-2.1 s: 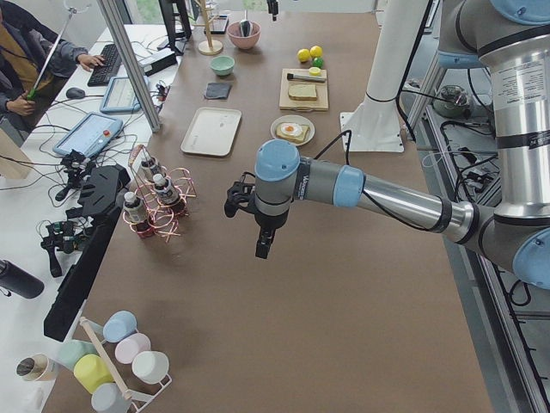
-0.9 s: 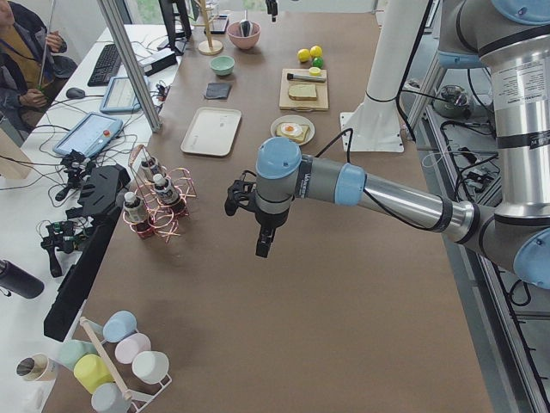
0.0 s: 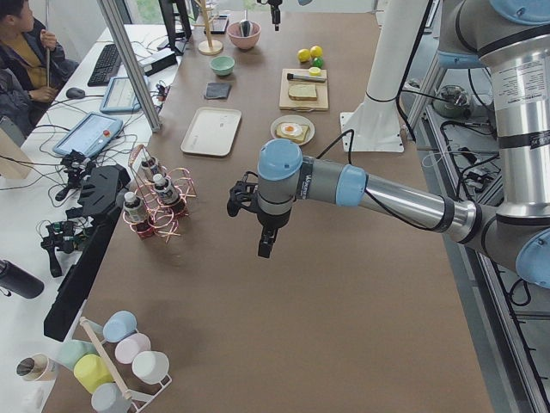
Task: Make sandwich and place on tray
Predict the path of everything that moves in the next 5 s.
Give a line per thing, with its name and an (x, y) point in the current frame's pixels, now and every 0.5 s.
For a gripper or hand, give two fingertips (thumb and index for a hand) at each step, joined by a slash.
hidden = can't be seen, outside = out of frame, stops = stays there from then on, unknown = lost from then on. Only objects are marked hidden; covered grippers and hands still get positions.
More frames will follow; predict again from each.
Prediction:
plain bread slice: (302, 91) (302, 91) (302, 91) (302, 91) (302, 92) (300, 98) (297, 104) (294, 112) (291, 121) (289, 126) (289, 126)
robot's left gripper: (266, 255)/(275, 227) (266, 256)/(275, 228) (264, 260)/(273, 232) (263, 259)/(272, 232) (263, 259)/(273, 232) (265, 262)/(274, 234) (269, 266)/(278, 238) (270, 267)/(279, 239) (269, 266)/(279, 238) (265, 255)/(271, 228) (261, 210)/(264, 186)
robot's right gripper: (279, 33)/(276, 26) (290, 52)/(289, 47) (300, 80)/(300, 74) (305, 89)/(304, 83) (305, 92)/(305, 89) (303, 90)/(303, 89) (301, 97)/(301, 97) (299, 109)/(299, 108) (293, 117)/(294, 116) (293, 118)/(295, 116) (293, 103)/(298, 101)

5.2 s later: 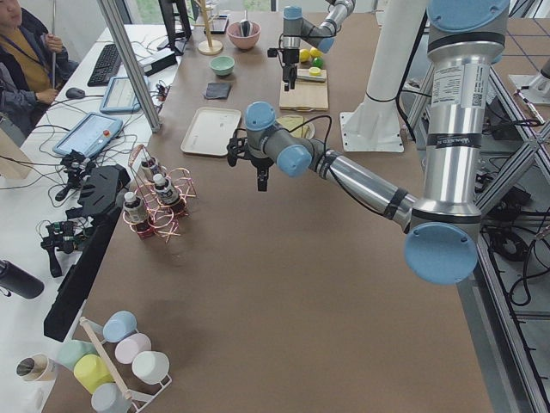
plain bread slice: (290, 126) hidden hidden (290, 126) (290, 126) (289, 124) (288, 123) (260, 120) (232, 118) (211, 121) (209, 123)
round white plate: (292, 131) hidden hidden (292, 131) (292, 131) (291, 130) (290, 128) (263, 125) (236, 123) (216, 125) (213, 128)
bread slice with fried egg: (292, 132) hidden hidden (292, 132) (292, 132) (291, 130) (290, 129) (263, 126) (236, 124) (216, 126) (214, 129)
robot's left gripper: (264, 189)/(266, 166) (276, 160)/(277, 142) (284, 151)/(286, 136) (287, 152)/(289, 139) (290, 152)/(292, 143) (293, 150)/(293, 146) (289, 145)/(289, 144) (270, 138)/(270, 138) (237, 137)/(237, 136) (217, 142)/(217, 142) (213, 144)/(213, 143)
robot's right gripper: (288, 93)/(293, 91) (281, 71)/(285, 68) (285, 54)/(286, 51) (288, 45)/(287, 41) (286, 38)/(285, 33) stops

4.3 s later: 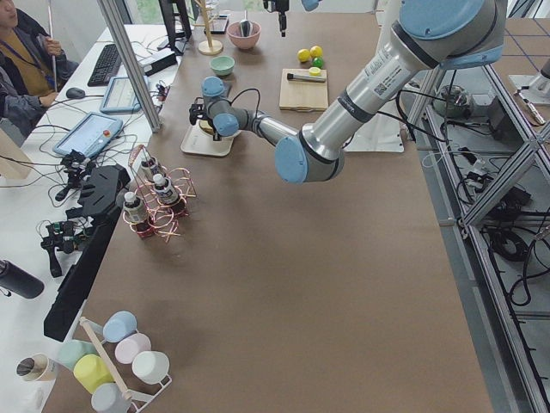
human hand on the left: (55, 93)/(58, 96) (55, 93)/(58, 96) (54, 93)/(58, 96) (52, 92)/(57, 96) (52, 91)/(57, 96) (52, 91)/(57, 95) (52, 91)/(57, 95) (52, 90)/(58, 95) (45, 71)/(51, 77) (36, 46)/(42, 56) (27, 21)/(34, 34)
robot's left gripper: (220, 140)/(220, 140) (213, 145)/(213, 144) (213, 143)/(214, 136) (217, 144)/(219, 126) (232, 157)/(234, 137) (244, 186)/(252, 165) (238, 233)/(253, 211) (234, 275)/(252, 249) (243, 300)/(260, 271) (256, 322)/(268, 290) (264, 325)/(275, 293)
robot's right gripper: (285, 38)/(283, 33) (285, 38)/(283, 33) (285, 38)/(283, 33) (285, 38)/(283, 33) (284, 37)/(282, 32) (282, 34)/(281, 28) (279, 24)/(277, 18) (277, 18)/(274, 10) (277, 16)/(274, 8) stops

